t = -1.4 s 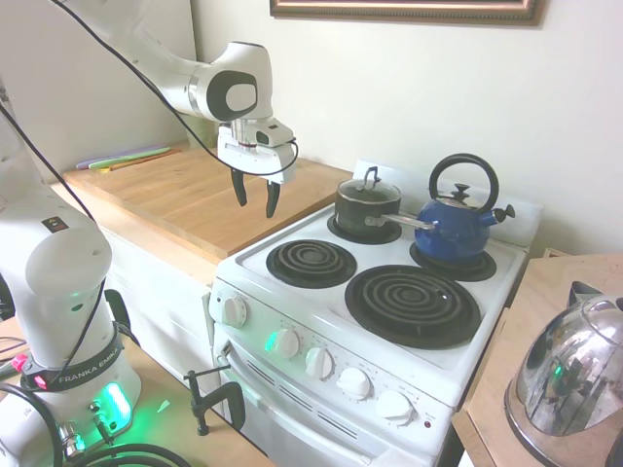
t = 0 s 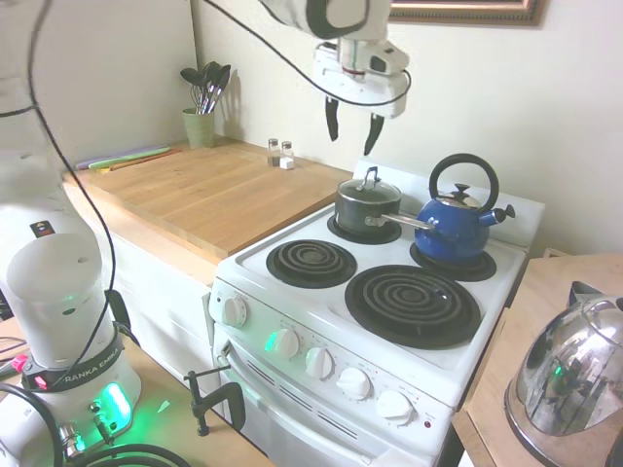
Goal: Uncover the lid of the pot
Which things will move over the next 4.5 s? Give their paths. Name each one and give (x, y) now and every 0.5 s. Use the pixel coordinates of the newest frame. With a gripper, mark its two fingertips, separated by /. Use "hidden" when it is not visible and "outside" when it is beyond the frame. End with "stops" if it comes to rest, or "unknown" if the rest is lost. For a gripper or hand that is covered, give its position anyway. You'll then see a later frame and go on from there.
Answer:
glass pot lid: (369, 189) (369, 189) (369, 189) (369, 189) (369, 189) (355, 182) (317, 165) (308, 181) (296, 188) (292, 188)
robot gripper: (334, 140)/(366, 155) (346, 158)/(377, 171) (352, 166)/(375, 177) (357, 172)/(371, 179) (364, 176)/(370, 179) (352, 169)/(357, 171) (313, 152)/(318, 154) (304, 169)/(309, 171) (293, 176)/(297, 178) (287, 175)/(294, 177)

